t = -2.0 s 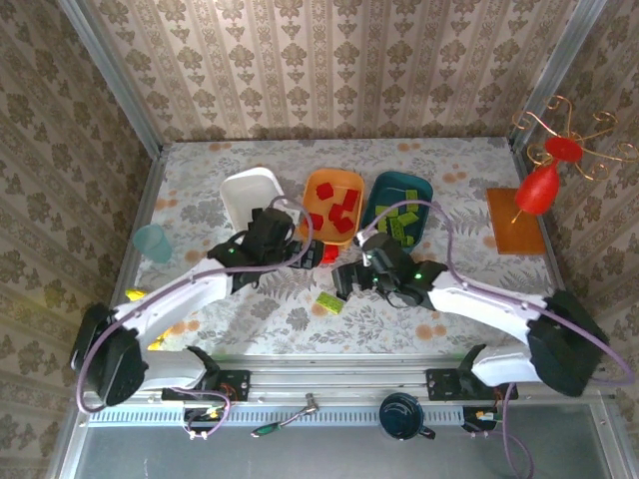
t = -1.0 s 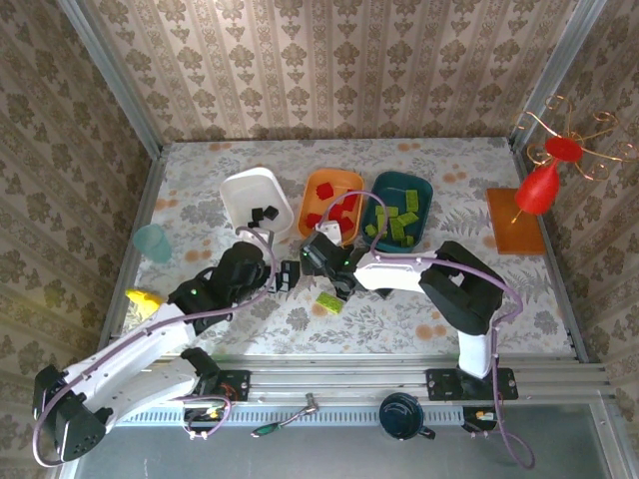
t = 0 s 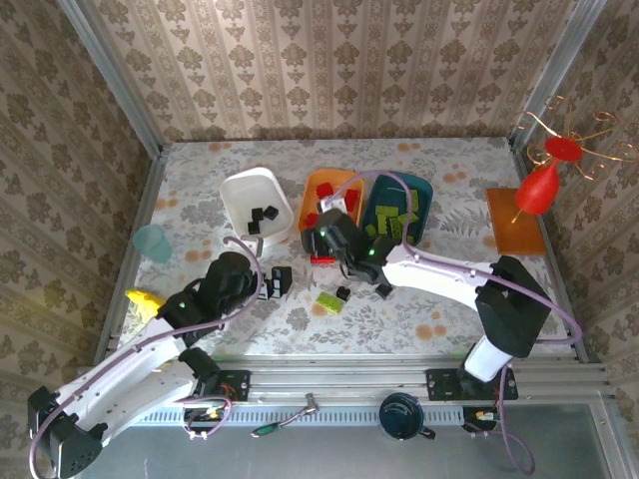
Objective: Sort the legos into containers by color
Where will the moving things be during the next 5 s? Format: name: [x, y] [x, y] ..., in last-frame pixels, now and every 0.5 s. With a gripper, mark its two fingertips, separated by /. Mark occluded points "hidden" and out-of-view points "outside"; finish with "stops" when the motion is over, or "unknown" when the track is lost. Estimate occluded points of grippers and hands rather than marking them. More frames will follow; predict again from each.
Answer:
black lego brick: [343, 293] [343, 293] [343, 293] hidden hidden hidden hidden [273, 229] stops
robot's left gripper: [250, 263]/[285, 268] [255, 267]/[290, 272] [276, 270]/[309, 278] [286, 264]/[319, 273] [265, 268]/[300, 275] [246, 268]/[282, 273] [237, 271]/[274, 275] [241, 272]/[278, 277] [254, 272]/[290, 277] stops
robot's right gripper: [310, 232]/[331, 228] [308, 207]/[338, 203] [328, 224]/[361, 220] [338, 280]/[363, 272] [339, 296]/[353, 290] [324, 280]/[330, 277] [259, 223]/[266, 220] [270, 227]/[294, 219] [332, 270]/[358, 262] [345, 271]/[363, 265] [337, 265]/[346, 262]

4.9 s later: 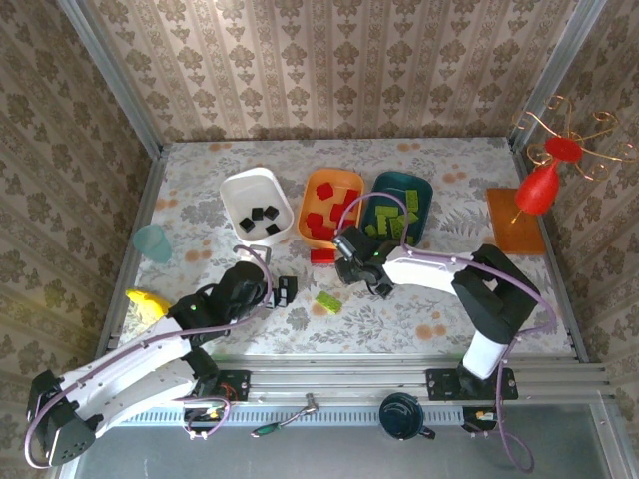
black lego brick: hidden [372, 277] [372, 277] [372, 277] hidden hidden hidden hidden [267, 224] stops
robot's left gripper: [255, 272]/[290, 278] [244, 273]/[280, 278] [241, 275]/[277, 279] [256, 271]/[292, 276] [266, 269]/[300, 275] [264, 270]/[298, 275] [255, 271]/[289, 275] [244, 277]/[278, 281] [244, 278]/[279, 282] [294, 274]/[324, 286] [356, 273]/[378, 294]
robot's right gripper: [344, 269]/[354, 265] [277, 219]/[286, 216] [257, 212]/[280, 205] [325, 246]/[353, 239] [371, 282]/[396, 277] [364, 277]/[378, 272] [341, 262]/[348, 260] [267, 212]/[274, 210] [255, 208]/[278, 203] [344, 230]/[372, 226] [412, 250]/[444, 253]

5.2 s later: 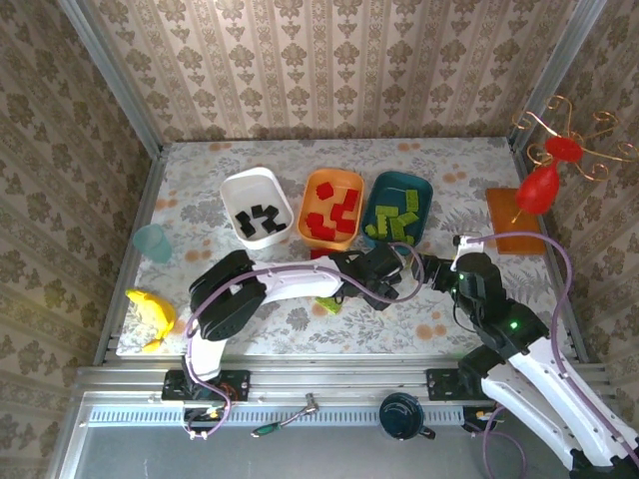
green lego brick: [329, 302] [329, 302] [329, 302] [329, 302] [329, 302] [329, 302] hidden hidden hidden hidden [398, 233]
robot's left gripper: [367, 274]/[387, 294] [377, 283]/[387, 294] [347, 275]/[355, 282] [253, 230]/[264, 230] [261, 225]/[287, 225] [309, 287]/[338, 305] [315, 293]/[340, 310] [319, 294]/[336, 305] [360, 218]/[378, 226] [384, 198]/[408, 206] [363, 189]/[394, 198]
robot's right gripper: [420, 254]/[452, 257] [425, 257]/[458, 261] [422, 255]/[455, 259] [399, 259]/[429, 260] [399, 259]/[429, 260] [398, 260]/[428, 261] [399, 260]/[429, 260] [400, 259]/[431, 259] [403, 260]/[434, 260] [404, 267]/[435, 268] [392, 281]/[418, 280]

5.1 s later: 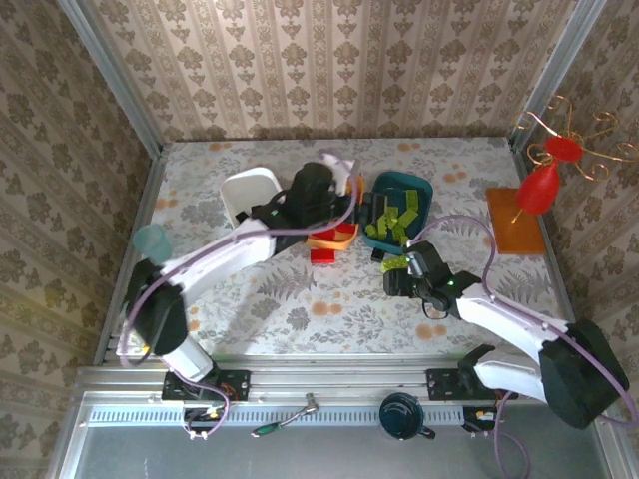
robot's left gripper: [351, 190]/[383, 199] [292, 246]/[324, 254] [253, 269]/[286, 271] [241, 278]/[275, 278] [241, 279]/[275, 279] [253, 274]/[287, 276] [261, 270]/[294, 272] stops
robot's right gripper: [390, 280]/[414, 279] [387, 280]/[400, 279] [337, 266]/[346, 263] [261, 214]/[269, 211] [249, 211]/[272, 205] [311, 242]/[337, 233] [380, 274]/[414, 272] [377, 271]/[409, 267] [370, 277]/[390, 272] [384, 215]/[408, 216] [364, 243]/[393, 244]

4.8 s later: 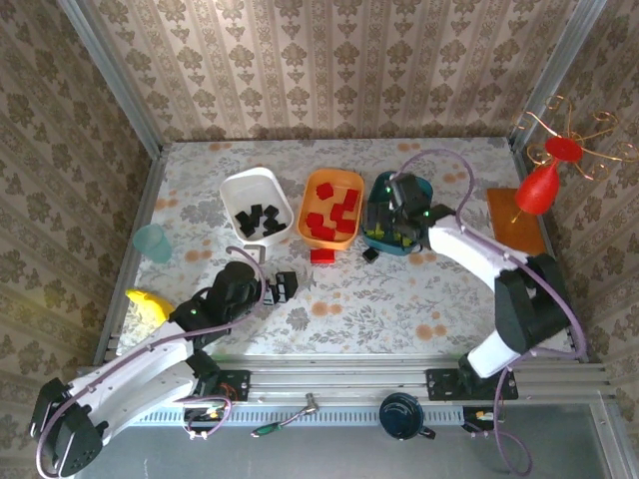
black lego brick: [370, 255] hidden hidden hidden hidden hidden hidden [252, 210] stops
robot's left gripper: [259, 272]/[292, 274] [256, 271]/[289, 273] [253, 270]/[285, 272] [247, 277]/[280, 279] [231, 282]/[266, 283] [238, 278]/[273, 280] [230, 270]/[265, 269] [229, 270]/[264, 270] [227, 270]/[262, 270] [219, 268]/[256, 266] [200, 247]/[240, 243]
robot's right gripper: [370, 216]/[402, 217] [364, 259]/[389, 264] [363, 248]/[383, 255] [365, 256]/[377, 259] [264, 215]/[275, 211] [264, 213]/[291, 208] [317, 260]/[348, 257] [304, 257]/[336, 255] [315, 262]/[333, 260] [315, 207]/[341, 207] [348, 212]/[383, 210]

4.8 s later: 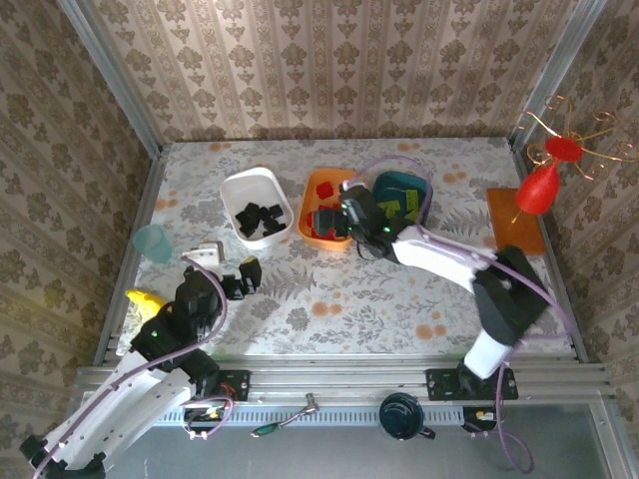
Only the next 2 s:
robot's left gripper: [213, 261]/[251, 258] [175, 249]/[213, 241] [184, 238]/[219, 234] [186, 229]/[221, 225] [186, 229]/[221, 225]
robot's right gripper: [321, 216]/[355, 214] [380, 217]/[418, 219] [420, 217]/[459, 223] [445, 230]/[481, 237] [428, 222]/[462, 223]

